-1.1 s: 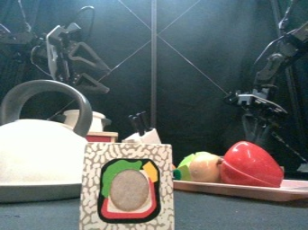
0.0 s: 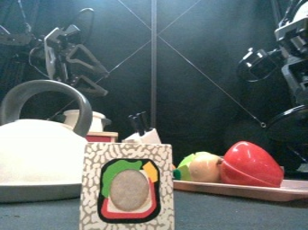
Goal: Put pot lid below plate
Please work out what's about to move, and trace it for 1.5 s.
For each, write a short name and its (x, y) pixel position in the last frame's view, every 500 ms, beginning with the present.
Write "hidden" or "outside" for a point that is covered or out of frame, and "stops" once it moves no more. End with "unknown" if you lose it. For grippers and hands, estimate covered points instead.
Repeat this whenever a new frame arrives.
black-rimmed pot lid: (295, 123) (306, 131) hidden hidden

